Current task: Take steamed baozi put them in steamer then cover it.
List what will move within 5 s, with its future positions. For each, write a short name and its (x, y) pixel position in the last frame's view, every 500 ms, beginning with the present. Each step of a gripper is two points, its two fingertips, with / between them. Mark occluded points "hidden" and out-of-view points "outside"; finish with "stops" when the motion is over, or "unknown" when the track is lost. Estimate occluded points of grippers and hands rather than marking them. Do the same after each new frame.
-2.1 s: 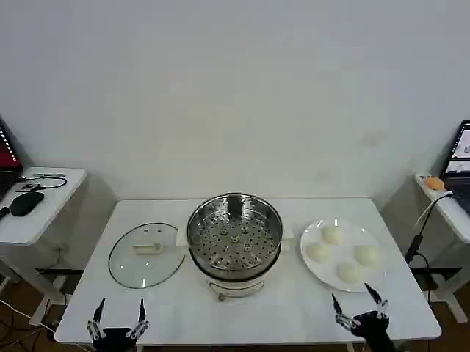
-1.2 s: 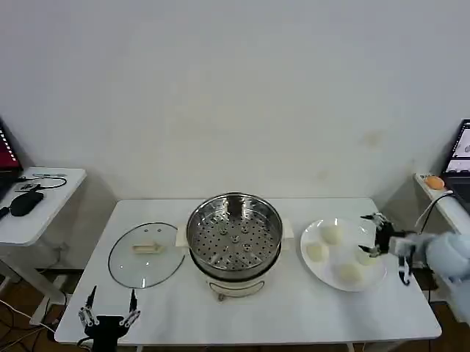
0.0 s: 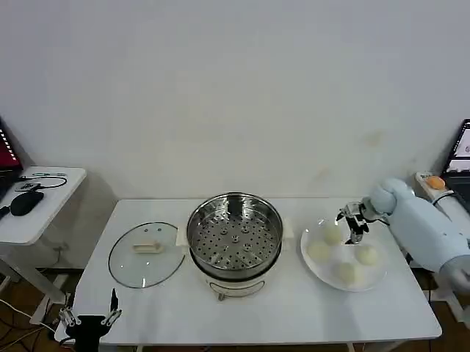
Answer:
white baozi: (333, 235) (333, 235) (333, 234) (332, 216) (324, 199) (282, 202) (241, 205) (229, 211) stops
robot's left gripper: (81, 283)/(115, 285) (78, 284)/(112, 285) (79, 283)/(113, 285) (83, 282)/(117, 284) (87, 279)/(120, 281) (77, 280)/(113, 281) (66, 281)/(103, 282) (65, 280)/(102, 281) (66, 280)/(102, 281) (65, 279)/(102, 280) (75, 273)/(110, 276)
robot's right gripper: (340, 242)/(333, 223) (338, 245)/(331, 228) (334, 242)/(330, 229) (338, 225)/(333, 212) (316, 192)/(310, 177) (269, 189)/(259, 175) (239, 212)/(225, 204) (235, 217)/(220, 214) (242, 216)/(222, 214) (244, 208)/(222, 206) (280, 185)/(260, 171)

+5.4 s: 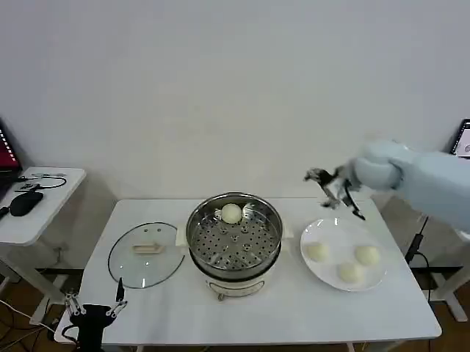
white baozi: (318, 252) (318, 252) (318, 252) (318, 252) (318, 250) (314, 240) (301, 209) (258, 206) (219, 221) (207, 231) (207, 234)
robot's left gripper: (90, 270)/(124, 274) (97, 272)/(130, 278) (93, 273)/(125, 278) (89, 273)/(122, 278) (89, 273)/(122, 278) (89, 273)/(123, 278) (91, 268)/(125, 273) (87, 266)/(121, 270) (84, 263)/(120, 267) stops
robot's right gripper: (326, 220)/(314, 198) (341, 255)/(332, 231) (330, 265)/(323, 243) (321, 263)/(314, 242) (317, 261)/(312, 245) (321, 246)/(318, 230) (305, 211)/(301, 193) (246, 218)/(243, 200) (212, 236)/(210, 217) (205, 243)/(203, 226) (207, 246)/(204, 223)

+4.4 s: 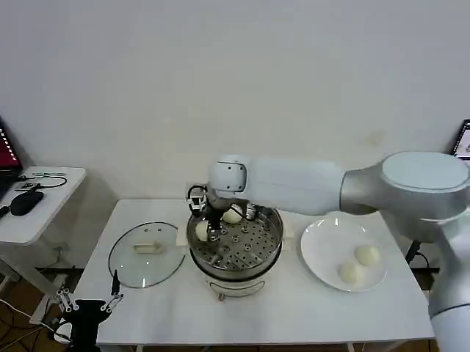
white baozi: (351, 273) (351, 273) (351, 273) (351, 273) (351, 273) (351, 273) (351, 273) (351, 273) (350, 257) (349, 241) (328, 223)
robot's left gripper: (81, 263)/(118, 267) (81, 263)/(118, 266) (85, 258)/(121, 262) (98, 258)/(132, 264) (105, 267)/(137, 273) (105, 272)/(137, 279) (100, 274)/(133, 280) (98, 274)/(131, 280) (97, 273)/(129, 279) (96, 272)/(129, 278) (91, 272)/(124, 278)
robot's right gripper: (205, 243)/(203, 225) (206, 247)/(203, 224) (228, 231)/(223, 208) (299, 233)/(292, 208) (354, 263)/(345, 238) (369, 280)/(359, 255) (360, 284)/(352, 260) (355, 286)/(348, 264) (353, 285)/(348, 268) (355, 269)/(350, 253) (328, 213)/(324, 196)

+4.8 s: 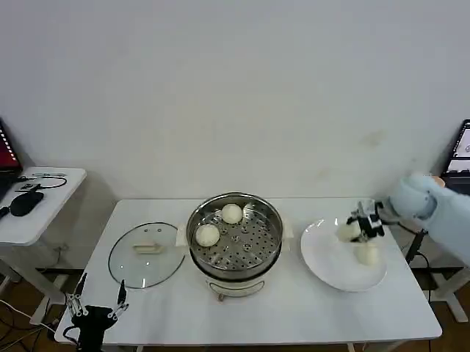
white baozi: (349, 231) (297, 212) (259, 212) (241, 241) (233, 253) stops
robot's left gripper: (93, 271)/(126, 277) (88, 276)/(121, 281) (79, 278)/(114, 282) (70, 280)/(107, 283) (69, 280)/(106, 282) (69, 279)/(106, 282) (76, 275)/(112, 279) (89, 267)/(123, 273) (95, 265)/(129, 270) (93, 268)/(127, 274) (89, 269)/(124, 275)
robot's right gripper: (345, 237)/(341, 220) (291, 199)/(285, 182) (253, 231)/(240, 217) (242, 259)/(227, 248) (241, 262)/(224, 252) (245, 257)/(221, 245) (259, 227)/(239, 209) (323, 224)/(312, 201) (372, 252)/(363, 228) (384, 263)/(377, 240) (376, 264)/(371, 242)

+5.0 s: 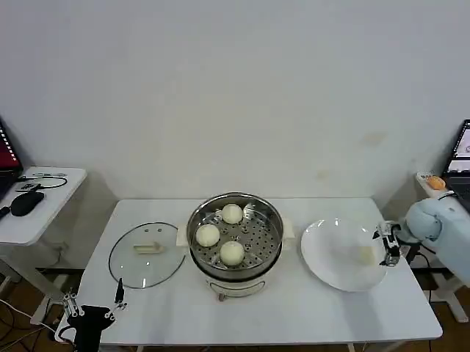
white baozi: (368, 255) (368, 255) (368, 255) (368, 246) (350, 223) (305, 201) (263, 209) (254, 220) (253, 230) stops
robot's left gripper: (89, 269)/(124, 275) (89, 270)/(123, 276) (88, 270)/(122, 276) (87, 270)/(122, 276) (91, 267)/(125, 272) (90, 265)/(124, 270) (82, 262)/(118, 267) stops
robot's right gripper: (376, 264)/(371, 242) (369, 267)/(365, 246) (366, 265)/(363, 249) (369, 261)/(366, 245) (351, 231)/(348, 214) (302, 211)/(299, 192) (259, 221)/(257, 202) (250, 235)/(250, 217) (249, 241)/(249, 223) (251, 241)/(251, 218) (250, 219)/(254, 195)

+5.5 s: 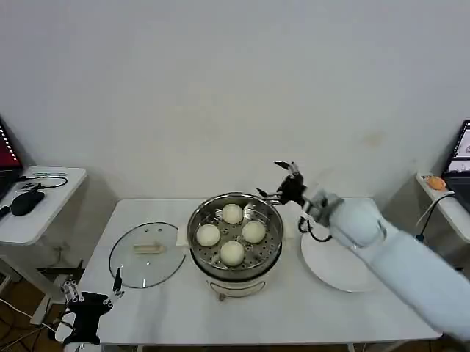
glass lid with cream handle: (147, 255) (147, 255) (147, 255) (147, 255) (147, 255) (146, 255) (133, 248) (126, 234) (127, 218) (178, 219) (209, 224)
robot's left gripper: (88, 258)/(121, 265) (109, 255)/(132, 267) (128, 240)/(140, 255) (145, 233)/(153, 248) (148, 229)/(152, 240) (150, 235)/(150, 235) (140, 231)/(140, 231) (109, 211)/(109, 211) (122, 193)/(122, 193) (175, 195)/(175, 195) (217, 198)/(217, 198)
robot's right gripper: (255, 183)/(271, 161) (323, 207)/(349, 197) (362, 252)/(391, 247) (375, 266)/(406, 263) (378, 274)/(409, 271) (376, 276)/(407, 274) (369, 276)/(400, 273) (360, 274)/(390, 270) (352, 275)/(381, 270) (338, 278)/(365, 272) (330, 283)/(356, 277)

